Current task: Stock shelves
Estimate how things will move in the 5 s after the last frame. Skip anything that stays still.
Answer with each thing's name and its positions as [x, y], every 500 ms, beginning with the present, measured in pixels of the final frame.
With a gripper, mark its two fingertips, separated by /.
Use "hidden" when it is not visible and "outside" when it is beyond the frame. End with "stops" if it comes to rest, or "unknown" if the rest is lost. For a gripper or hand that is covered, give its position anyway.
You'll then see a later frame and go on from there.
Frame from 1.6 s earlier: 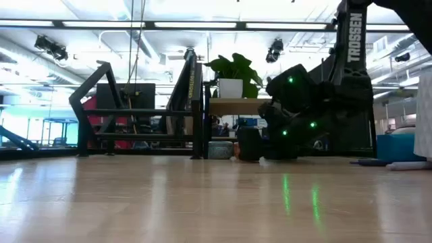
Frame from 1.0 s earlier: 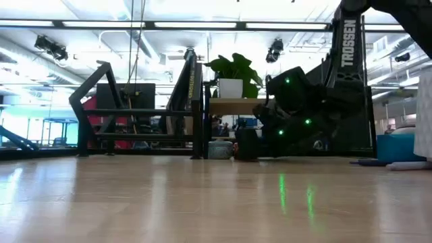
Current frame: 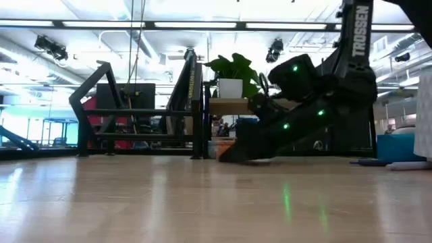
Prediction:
right gripper: [219, 159]/[232, 157] [158, 159]/[175, 156] [97, 159]/[118, 156] [67, 163]/[94, 159] [56, 168]/[91, 164] [45, 173]/[88, 170] [95, 121]/[122, 124] [123, 116]/[140, 121] [165, 102]/[177, 109] [212, 113]/[224, 117] [234, 146]/[251, 146]

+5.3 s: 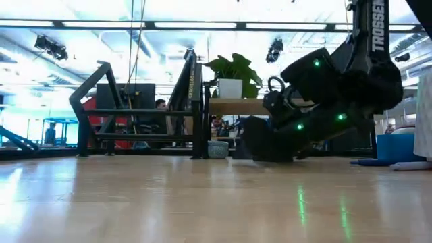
right gripper: [233, 156]/[254, 155] [227, 155]/[247, 154] [218, 151]/[239, 151] [213, 154]/[234, 152] [227, 155]/[239, 153] [230, 154]/[238, 152] [226, 156]/[237, 153] [222, 142]/[235, 141] [215, 134]/[228, 135] [224, 133]/[234, 135] [238, 132]/[249, 134]

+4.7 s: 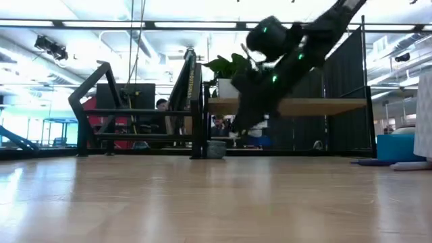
round patterned tin: [214, 150] [214, 150] [214, 150] [215, 150] [215, 150] [215, 150] [215, 150] [215, 150] [221, 150] [225, 150] [230, 150]
plant in white pot: [232, 77] [232, 77] [232, 77] [232, 77] [232, 77] [232, 77] [232, 77] [232, 77] [238, 77] [243, 77] [247, 77]
wood and black metal shelf: [222, 115] [222, 115] [222, 115] [222, 115] [222, 115] [222, 115] [222, 115] [222, 115] [230, 115] [235, 115] [240, 115]
books: [186, 95] [186, 95] [186, 95] [186, 95] [186, 95] [186, 95] [186, 95] [186, 95] [194, 95] [200, 95] [204, 96]
left gripper: outside outside outside outside [162, 155]/[185, 157] [171, 154]/[191, 157] [185, 154]/[200, 156] [194, 153]/[207, 156] [200, 154]/[211, 157] [204, 154]/[213, 157] [208, 154]/[217, 156]
right gripper: [232, 130]/[240, 133] [242, 134]/[255, 136] [244, 139]/[261, 140] [235, 146]/[251, 146] [226, 153]/[241, 152] [222, 156]/[238, 155] [222, 155]/[238, 155] [221, 155]/[238, 155] [222, 155]/[238, 155] [232, 156]/[247, 155] [245, 157]/[259, 155]

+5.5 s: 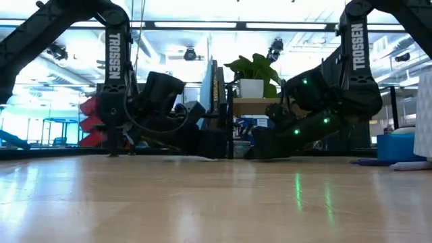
round patterned tin: [239, 150] [240, 150] [242, 150] [244, 150] [244, 150] [244, 150] [245, 149] [248, 148] stops
left gripper: [217, 153]/[225, 155] [219, 153]/[228, 155] [219, 154]/[231, 156] [217, 154]/[231, 157] [217, 154]/[231, 157] [217, 154]/[231, 157] [217, 154]/[231, 157] [217, 154]/[231, 157] [218, 154]/[231, 158] [215, 151]/[227, 154] [213, 131]/[227, 133]
right gripper: [244, 157]/[259, 155] [244, 157]/[259, 155] [244, 157]/[259, 155] [244, 157]/[260, 155] [243, 157]/[259, 154] [239, 157]/[256, 154] [240, 157]/[258, 154] [247, 158]/[266, 154] [253, 159]/[271, 155] [252, 157]/[269, 154] [244, 158]/[261, 154]

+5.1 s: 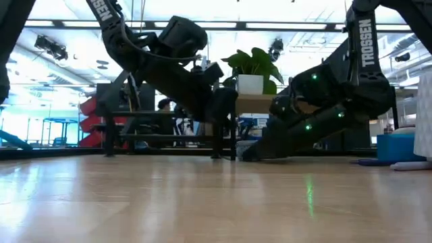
round patterned tin: [250, 151] [253, 151] [258, 151] [263, 148] [264, 144] [246, 138] [197, 121] [95, 138] [28, 155] [12, 155] [12, 155]
plant in white pot: [253, 72] [250, 68] [247, 70] [245, 72] [243, 76] [243, 76] hidden hidden hidden [243, 76] [243, 76]
books: [204, 97] [197, 97] [195, 97] [196, 97] [198, 97] [198, 97] [198, 97] hidden hidden [198, 97] [198, 97]
left gripper: [213, 127]/[227, 128] [213, 108]/[236, 109] [211, 126]/[229, 127] [213, 143]/[227, 144] [217, 129]/[234, 129] outside outside outside outside outside [8, 82]/[86, 97]
right gripper: [242, 158]/[259, 155] [238, 154]/[258, 152] [242, 152]/[262, 151] [247, 150]/[267, 149] [248, 146]/[268, 145] [229, 140]/[249, 139] [179, 122]/[199, 122] [62, 139]/[93, 139] [42, 154]/[75, 152] [114, 142]/[139, 140] [194, 103]/[209, 115]

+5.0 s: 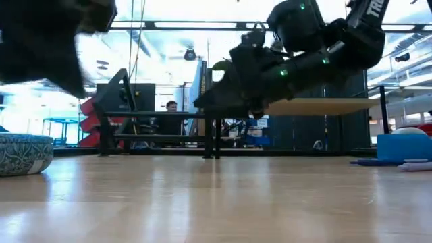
plant in white pot: [243, 76] [243, 76] [243, 76] [243, 76] [242, 76] [239, 78] [236, 78] [236, 78] [241, 78] [247, 79] [252, 79]
left gripper: [8, 82]/[86, 97] [6, 70]/[65, 64] [16, 38]/[79, 28] [36, 7]/[124, 6] [44, 13]/[136, 11] [44, 14]/[138, 9] [44, 14]/[139, 6] stops
right gripper: [194, 103]/[209, 115] [201, 100]/[217, 112] [219, 73]/[235, 85] [243, 57]/[257, 65] [247, 88]/[260, 92] [244, 87]/[256, 91] [242, 78]/[253, 81] [235, 66]/[245, 69] [237, 72]/[247, 73] [242, 83]/[252, 82] [246, 92]/[257, 88]

